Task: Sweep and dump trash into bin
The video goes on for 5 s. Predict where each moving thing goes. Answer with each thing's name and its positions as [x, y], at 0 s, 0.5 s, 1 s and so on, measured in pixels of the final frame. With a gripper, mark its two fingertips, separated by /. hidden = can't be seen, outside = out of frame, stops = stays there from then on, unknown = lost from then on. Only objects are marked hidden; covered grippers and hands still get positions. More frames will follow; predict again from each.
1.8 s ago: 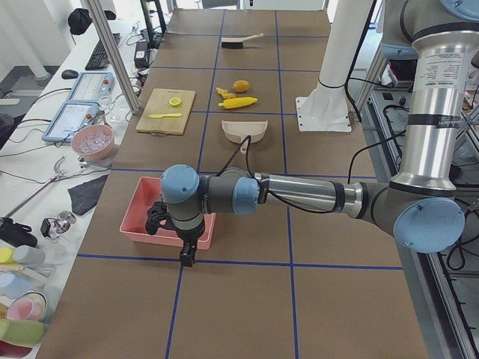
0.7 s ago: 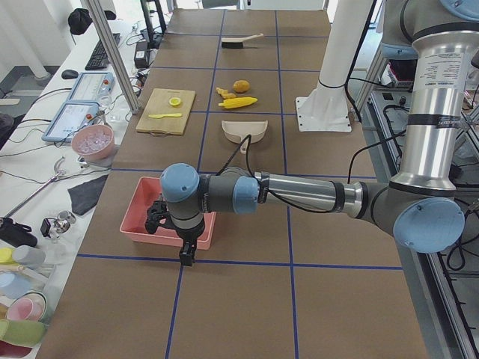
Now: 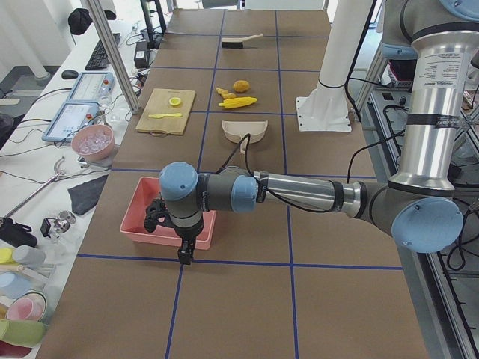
robot's left gripper: [190, 260]/[198, 232] [189, 258]/[197, 231] [181, 239]/[191, 214] [168, 203]/[181, 181] [172, 156]/[191, 142] [193, 129]/[213, 122] [221, 120]/[240, 117] [237, 126]/[256, 124] [241, 137]/[260, 136] [239, 144]/[258, 144] [237, 149]/[256, 149]
robot's right gripper: [242, 8]/[241, 2] [242, 14]/[241, 7] [244, 21]/[243, 15] [245, 26]/[244, 19] [249, 34]/[248, 27] [254, 36]/[254, 28] [257, 39]/[257, 31] [258, 41]/[258, 33] [256, 43]/[256, 35] [253, 46]/[253, 38] [252, 46]/[252, 40]

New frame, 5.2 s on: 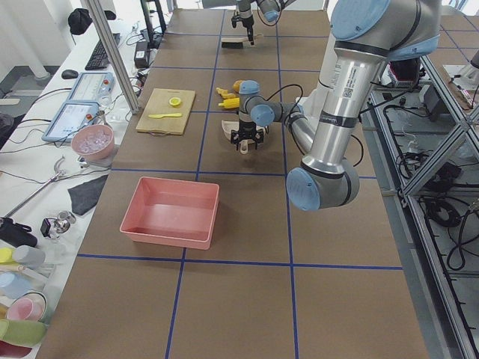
beige dustpan: [245, 132] [243, 133] [240, 133] [237, 132] [231, 127] [229, 123] [228, 120] [229, 119] [232, 119] stops
hand brush with black bristles: [238, 41] [238, 41] [238, 41] [238, 41] [238, 41] [237, 40] [234, 39] [232, 41] [230, 44] stops
robot's left gripper: [238, 149]/[255, 149] [242, 151]/[254, 150] [239, 154]/[245, 154] [234, 148]/[241, 148] [227, 141]/[234, 141] [228, 140]/[234, 139] [226, 134]/[233, 133] [230, 132]/[237, 131] [233, 131]/[239, 130] stops
robot's right gripper: [252, 46]/[252, 41] [253, 46]/[253, 41] [253, 45]/[253, 41] [253, 45]/[253, 41] [253, 44]/[253, 41] [253, 44]/[253, 42] [250, 43]/[250, 40] [247, 44]/[247, 42] [246, 49]/[245, 47] stops

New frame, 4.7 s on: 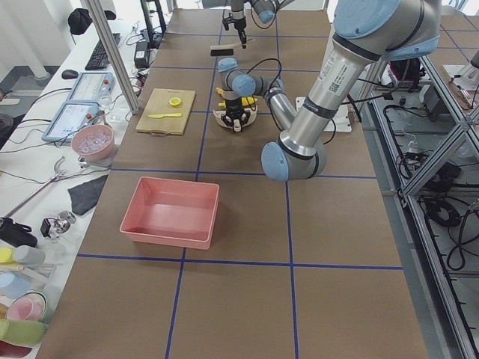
hand brush with black bristles: [228, 49] [229, 46] [230, 42] [232, 49] [233, 59] [235, 70] [238, 74] [242, 75] [245, 77] [247, 81] [246, 84]
robot's right gripper: [244, 50]/[243, 48] [245, 49]/[244, 48] [248, 43]/[247, 43] [248, 46]/[248, 46] [251, 60]/[250, 59] [252, 71]/[251, 71] [255, 73]/[255, 72] [258, 72]/[258, 71] [262, 75]/[262, 74] [264, 80]/[264, 79] [262, 84]/[262, 84]

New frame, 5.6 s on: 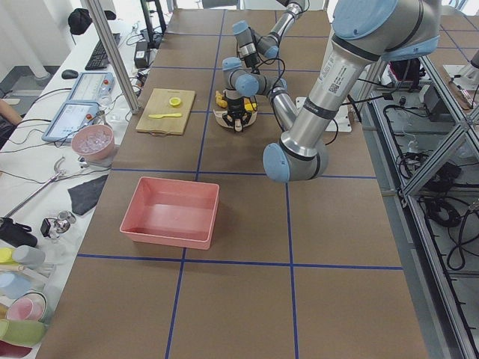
hand brush with black bristles: [247, 90] [249, 93] [250, 94] [242, 89] [230, 79] [224, 75] [230, 85] [231, 88] [232, 91] [233, 94] [233, 95]
yellow ginger root: [221, 99] [221, 100] [221, 100] [221, 100] [221, 100] [221, 101] [220, 102] [220, 104] [219, 107] [218, 110] [218, 111]
robot's right gripper: [263, 91]/[263, 90] [266, 95]/[266, 95] [267, 99]/[267, 98] [263, 95]/[264, 95] [248, 78]/[248, 77] [243, 77]/[244, 77] [248, 85]/[249, 84] [251, 89]/[251, 88] [251, 91]/[251, 91] [251, 94]/[251, 93] [252, 96]/[252, 95]

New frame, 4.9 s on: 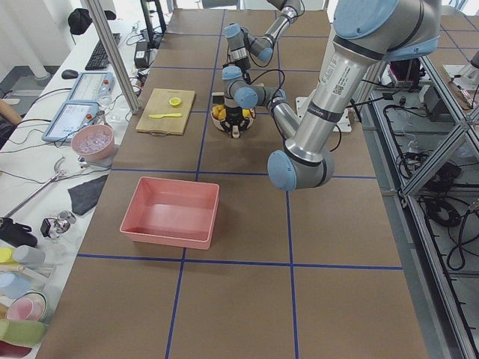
beige dustpan: [233, 122] [232, 122] [232, 122] [232, 122] [229, 121] [226, 119] [215, 116] [199, 111] [179, 117] [157, 138] [141, 167]
hand brush with black bristles: [233, 95] [237, 98] [239, 100] [240, 101] [240, 96] [228, 80] [220, 65] [217, 52] [222, 45] [229, 43] [230, 42]
yellow corn cob: [237, 114] [237, 115] [237, 115] [237, 115] [235, 114] [230, 112] [220, 109] [205, 105] [189, 111] [171, 128] [157, 150]
yellow ginger root: [218, 111] [218, 113] [218, 113] [218, 114] [216, 113] [213, 110] [204, 106] [189, 101] [167, 109] [140, 133] [122, 165]
orange-brown potato: [225, 115] [225, 116] [225, 116] [225, 117] [223, 116] [221, 114] [212, 112] [197, 108] [179, 115] [158, 139] [142, 172]
robot's left gripper: [233, 137]/[239, 137] [233, 138]/[239, 138] [233, 138]/[239, 138] [232, 138]/[238, 137] [230, 139]/[236, 138] [229, 139]/[234, 138] [222, 136]/[228, 136] [209, 132]/[216, 131] [199, 139]/[205, 137] [186, 162]/[192, 158] [177, 198]/[184, 191]
robot's right gripper: [252, 96]/[252, 95] [255, 99]/[255, 98] [258, 102]/[258, 101] [259, 103]/[259, 102] [259, 98]/[259, 97] [248, 82]/[248, 81] [236, 69]/[236, 68] [234, 56]/[234, 55] [239, 45]/[238, 43] [248, 42]/[247, 39] [246, 42]/[246, 40]

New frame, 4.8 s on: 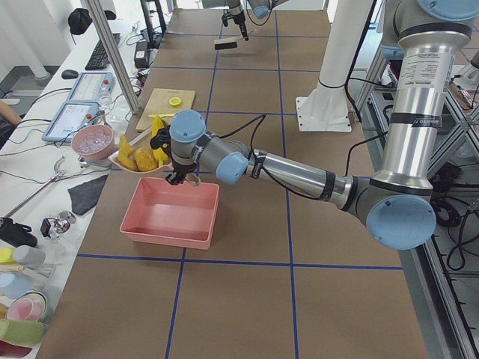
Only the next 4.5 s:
beige dustpan: [144, 155] [138, 183] [140, 203] [144, 210] [147, 214] [150, 218] [155, 222] [161, 223] [168, 223] [175, 222]
yellow corn cob: [159, 140] [155, 164] [157, 181] hidden hidden hidden hidden hidden hidden [193, 207]
yellow ginger root: [125, 153] [117, 182] [119, 201] [123, 206] [128, 206] [132, 207] [136, 213] [144, 213] [153, 210] [161, 207]
orange-brown potato: [145, 159] [138, 190] [138, 210] [140, 215] [143, 216] [146, 217] [150, 221] [156, 222] [162, 221] [169, 221]
robot's left gripper: [181, 182]/[187, 177] [176, 215]/[183, 209] [176, 238]/[183, 232] [171, 244]/[179, 238] [171, 244]/[179, 239] [173, 246]/[182, 241] [175, 252]/[184, 248] [177, 254]/[186, 250] [182, 249]/[191, 245] [188, 250]/[197, 247]
robot's right gripper: [247, 42]/[247, 40] [245, 45]/[245, 42] [245, 47]/[245, 45] [246, 48]/[246, 46] [246, 49]/[247, 47] [245, 50]/[246, 43] [243, 48]/[243, 42] [232, 37]/[232, 29] [230, 18]/[230, 10] [238, 8]/outside

